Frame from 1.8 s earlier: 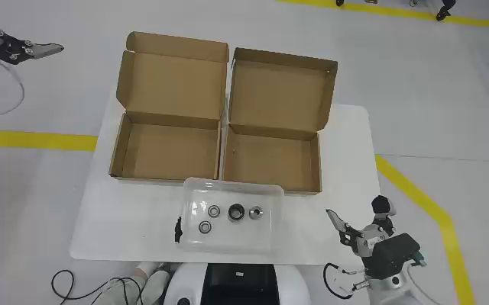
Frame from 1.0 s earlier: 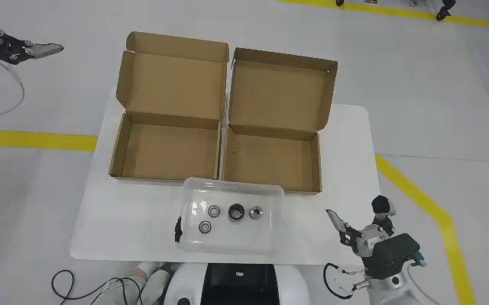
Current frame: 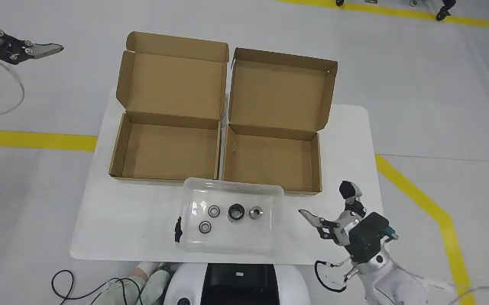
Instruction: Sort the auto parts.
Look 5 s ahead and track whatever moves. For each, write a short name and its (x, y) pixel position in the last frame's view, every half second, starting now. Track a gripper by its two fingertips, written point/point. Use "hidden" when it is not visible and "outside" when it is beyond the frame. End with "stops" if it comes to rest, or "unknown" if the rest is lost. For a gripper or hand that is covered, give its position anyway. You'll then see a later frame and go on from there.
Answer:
large dark metal sleeve: (236, 213) (236, 213) (236, 213) (236, 213) (236, 213) (236, 213) (236, 213) (236, 213) (236, 213) (234, 210) (225, 206)
robot's right gripper: (298, 214)/(343, 180) (255, 225)/(287, 177) (250, 225)/(280, 176) (247, 228)/(275, 177) (232, 242)/(241, 187) (233, 235)/(240, 191) (232, 236)/(238, 195) (233, 233)/(238, 197) (232, 225)/(236, 203) (228, 223)/(232, 207) (221, 217)/(225, 200)

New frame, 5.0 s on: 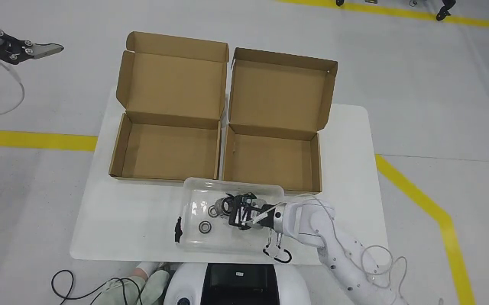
large dark metal sleeve: (225, 206) (217, 194) (229, 163) (246, 128) (250, 118) (250, 124) (250, 138) (249, 148) (250, 155) (250, 157) (248, 159)
robot's right gripper: (221, 217)/(225, 200) (208, 211)/(213, 191) (220, 177)/(228, 155) (237, 147)/(248, 119) (238, 136)/(252, 105) (238, 143)/(250, 115) (242, 152)/(252, 133) (241, 158)/(248, 142) (243, 165)/(250, 151) stops

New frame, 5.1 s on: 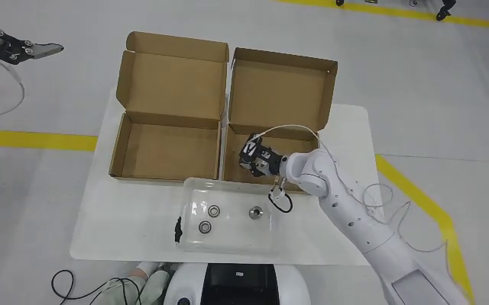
small silver metal cylinder: (256, 213) (256, 213) (256, 213) (256, 213) hidden hidden hidden hidden (256, 213) (255, 212) (234, 210)
robot's right gripper: (240, 165)/(247, 153) (239, 166)/(246, 154) (235, 172)/(254, 141) (223, 189)/(241, 138) (227, 230)/(237, 173) (238, 240)/(245, 188) (244, 242)/(252, 196) (247, 239)/(256, 198) (248, 232)/(256, 198) (250, 219)/(253, 209) (229, 217)/(231, 205)

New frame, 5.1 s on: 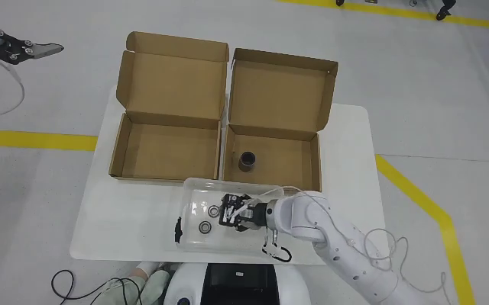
small silver metal cylinder: (228, 210) (189, 191) (184, 148) (178, 106) (183, 94) (199, 108) (224, 128) (256, 140) (271, 152) (270, 158) (268, 162)
robot's right gripper: (220, 219)/(223, 207) (185, 203)/(186, 188) (163, 148)/(166, 127) (159, 114)/(165, 87) (164, 110)/(170, 83) (184, 121)/(190, 100) (212, 136)/(218, 122) (246, 144)/(253, 134) (262, 155)/(269, 148) (262, 162)/(268, 156) (258, 166)/(268, 156)

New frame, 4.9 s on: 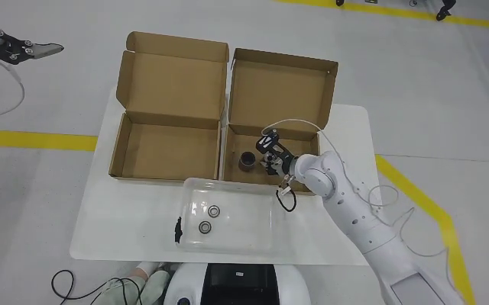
small toothed bearing: (214, 211) (214, 211) (214, 211) (214, 211) (214, 211) (214, 211) (214, 211) (214, 211) (212, 210) (209, 209) (199, 205)
robot's right gripper: (258, 165)/(267, 157) (257, 162)/(268, 150) (230, 180)/(240, 157) (217, 210)/(221, 188) (211, 215)/(215, 191) (211, 215)/(215, 191) (212, 224)/(215, 203) (214, 231)/(217, 203) (211, 225)/(214, 202) (210, 216)/(211, 208) (195, 212)/(197, 205)

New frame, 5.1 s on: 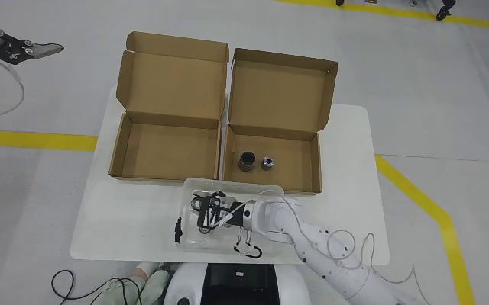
small toothed bearing: (197, 204) (193, 186) (198, 162) (202, 141) (202, 129) (210, 135) (211, 147) (202, 154) (189, 155) (176, 156) (175, 152)
robot's right gripper: (192, 211)/(194, 203) (185, 194)/(187, 184) (189, 174)/(193, 162) (186, 156)/(191, 141) (201, 144)/(206, 128) (206, 142)/(210, 129) (201, 158)/(204, 148) (198, 162)/(200, 155) (185, 166)/(187, 160) (179, 166)/(181, 160) (177, 159)/(178, 153)

